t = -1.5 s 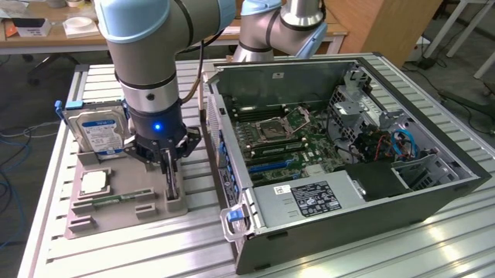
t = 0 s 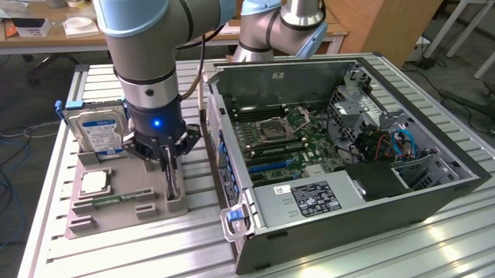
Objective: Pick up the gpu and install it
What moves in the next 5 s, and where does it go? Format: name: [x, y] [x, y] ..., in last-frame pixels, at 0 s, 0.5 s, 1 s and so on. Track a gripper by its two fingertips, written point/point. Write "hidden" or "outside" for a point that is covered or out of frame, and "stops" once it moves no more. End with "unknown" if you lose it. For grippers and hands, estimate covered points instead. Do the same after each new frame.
graphics card with metal bracket: [171, 170] [170, 168] [170, 166] [169, 164] [169, 161] [168, 159] stops
gripper: [174, 169]/[166, 171] [174, 168]/[166, 170] [174, 166]/[165, 168] [173, 164]/[165, 165] [173, 162]/[164, 163] stops

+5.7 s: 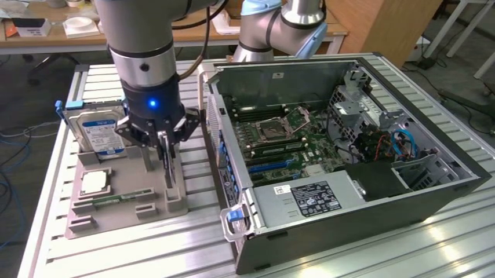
graphics card with metal bracket: [168, 156] [168, 155] [167, 154] [167, 153] [167, 152] [166, 151] [166, 150] [166, 148] stops
gripper: [172, 158]/[163, 160] [172, 158]/[163, 159] [172, 157]/[163, 158] [172, 156]/[163, 157] [172, 155]/[163, 156] [171, 154]/[162, 155] [171, 152]/[162, 154] [171, 151]/[162, 152] stops

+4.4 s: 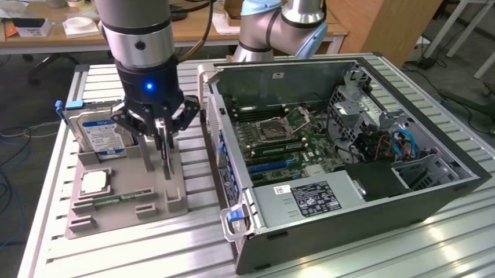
graphics card with metal bracket: [166, 146] [165, 145] [165, 144] [165, 143] [165, 142] [165, 140] [164, 139] [164, 137] [164, 136] stops
gripper: [171, 149]/[161, 150] [171, 148]/[161, 149] [170, 147]/[161, 148] [170, 146]/[161, 147] [170, 145]/[161, 146] [170, 144]/[160, 145] [170, 143]/[160, 144] [169, 142]/[160, 143] [169, 140]/[160, 142] stops

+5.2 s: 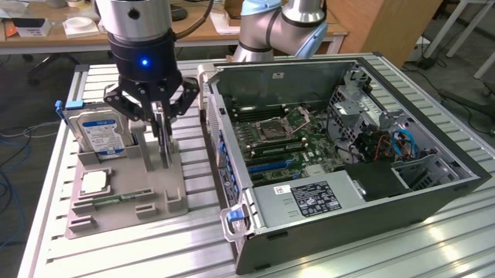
graphics card with metal bracket: [163, 131] [163, 129] [162, 128] [162, 127] [162, 125] [162, 124] [161, 122] [161, 120] [161, 118] stops
gripper: [169, 136]/[159, 138] [168, 135]/[158, 136] [168, 133]/[158, 135] [168, 132]/[158, 134] [168, 131]/[158, 132] [167, 129]/[157, 131] [167, 128]/[157, 129] [167, 126]/[157, 128] [167, 125]/[156, 126] stops

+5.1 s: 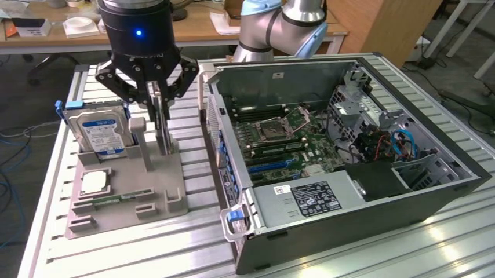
graphics card with metal bracket: [160, 115] [160, 114] [160, 112] [159, 110] [159, 109] [159, 107] [158, 105] [158, 104] [158, 102] stops
gripper: [166, 122]/[156, 123] [166, 120]/[155, 122] [166, 119]/[155, 120] [165, 118]/[155, 119] [165, 116]/[155, 118] [165, 115]/[154, 116] [165, 113]/[154, 115] [164, 112]/[154, 113] [164, 111]/[153, 112] stops

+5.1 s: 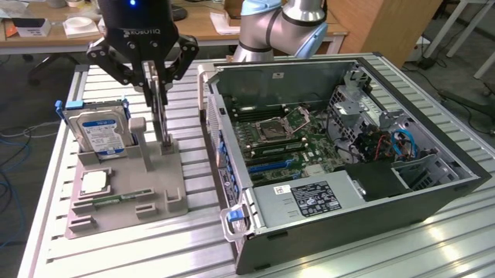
graphics card with metal bracket: [157, 99] [157, 97] [156, 95] [156, 93] [156, 91] [156, 89] [155, 86] [156, 84] [159, 84] [162, 85] [164, 85]
gripper: [164, 107]/[153, 109] [163, 106]/[152, 107] [163, 105]/[152, 106] [163, 103]/[152, 104] [163, 101]/[151, 103] [162, 99]/[151, 101] [162, 96]/[150, 98] [161, 94]/[150, 95] [165, 94]/[154, 95] [168, 94]/[157, 96] [170, 95]/[159, 96]

